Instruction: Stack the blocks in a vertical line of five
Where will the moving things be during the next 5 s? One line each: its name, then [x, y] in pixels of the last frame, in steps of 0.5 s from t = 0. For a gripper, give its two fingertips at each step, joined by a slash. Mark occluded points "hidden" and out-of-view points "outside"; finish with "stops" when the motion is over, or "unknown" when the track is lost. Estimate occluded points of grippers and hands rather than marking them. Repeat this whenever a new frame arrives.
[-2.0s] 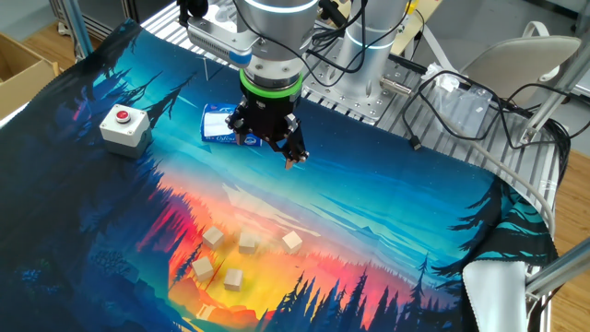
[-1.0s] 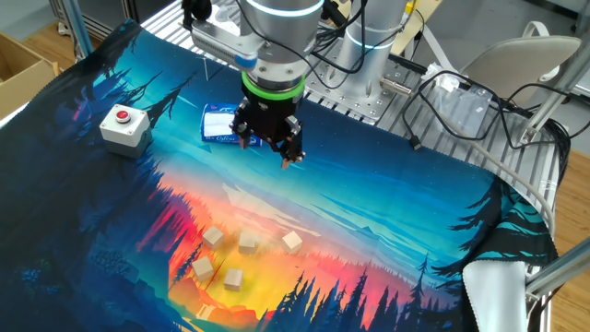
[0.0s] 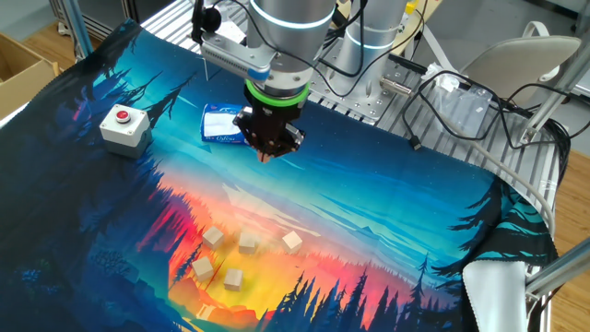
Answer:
gripper: [263, 158]/[263, 158] [251, 167]/[251, 167] [246, 182]/[246, 182] [235, 202]/[235, 202] [223, 214]/[223, 214] [218, 221]/[218, 221] [224, 226]/[212, 221] [232, 227]/[205, 215] stops

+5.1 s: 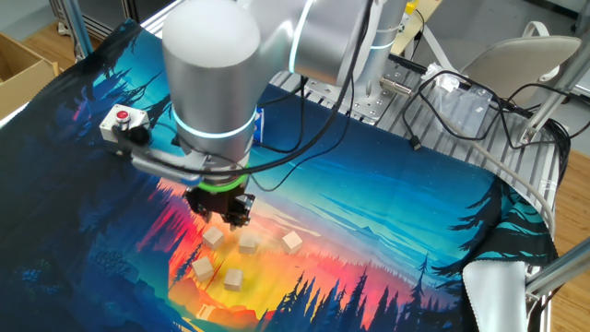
gripper: [234, 225]/[206, 216] [224, 224]/[215, 221] [220, 223]/[220, 223] [220, 222]/[220, 222] [220, 223]/[220, 223] [220, 223]/[220, 223] [220, 225]/[220, 225] [213, 235]/[213, 235] [213, 233]/[213, 233] [211, 235]/[211, 235] [210, 241]/[206, 238]

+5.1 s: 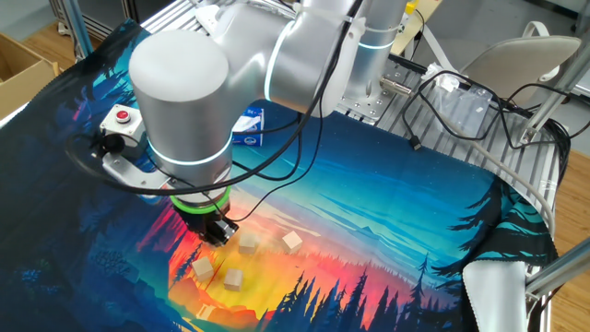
gripper: [211, 242]/[204, 237] [215, 245]/[200, 234] [215, 247]/[200, 236] [214, 247]/[199, 236] [209, 253]/[193, 242] [210, 249]/[195, 238] [214, 246]/[198, 236] [216, 242]/[205, 235] [217, 240]/[206, 233] [217, 238]/[206, 232] [223, 236]/[212, 230]

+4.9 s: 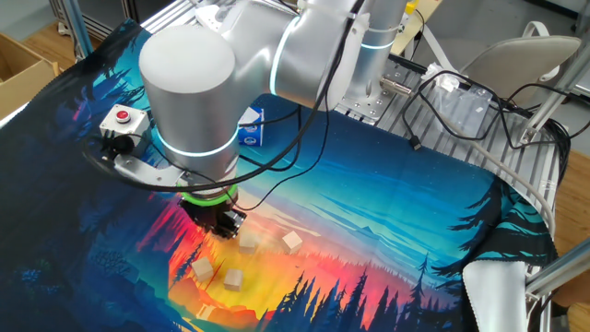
small wooden cube: [217, 232] [227, 231] [237, 232] [243, 234] [245, 237] stops
gripper: [223, 236]/[212, 230] [236, 235]/[224, 229] [244, 236]/[232, 231] [250, 240]/[237, 235] [251, 243]/[238, 239] [252, 244]/[239, 240] [251, 242]/[238, 237] [251, 242]/[238, 238] [251, 242]/[238, 238] [253, 244]/[234, 236] [248, 245]/[230, 235]

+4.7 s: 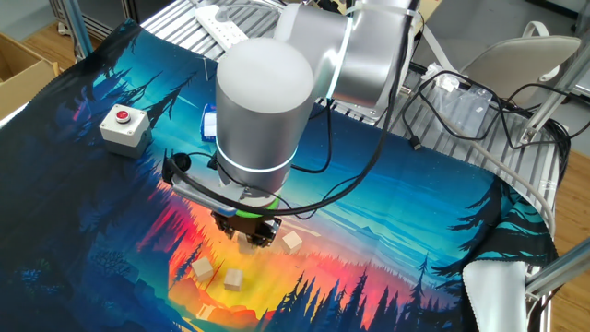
gripper: [252, 244]/[234, 236] [249, 246]/[229, 235] [248, 250]/[223, 234] [238, 256]/[214, 238] [227, 264]/[205, 242] [217, 273]/[197, 250] [207, 279]/[188, 256] [205, 277]/[188, 254] [205, 277]/[190, 253] [208, 273]/[194, 249] [208, 271]/[196, 252]

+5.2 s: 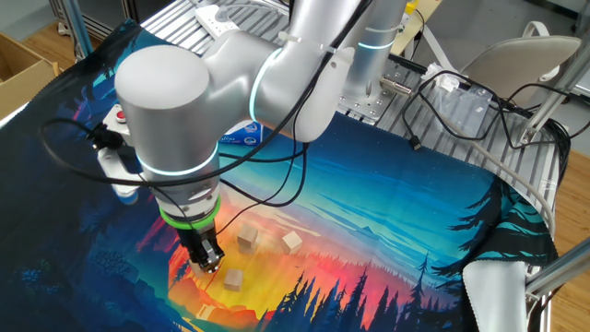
small wooden cube: [200, 266] [201, 264] [203, 263] [211, 257] [219, 251] [227, 245] [236, 238] [242, 232] [244, 231] stops
gripper: [207, 268]/[198, 255] [206, 266]/[199, 256] [209, 264]/[200, 255] [219, 257]/[208, 249] [224, 252]/[212, 246] [235, 243]/[223, 237] [245, 235]/[233, 229] [249, 232]/[237, 227] [252, 231]/[239, 226] [255, 229]/[242, 224] [255, 228]/[243, 223]

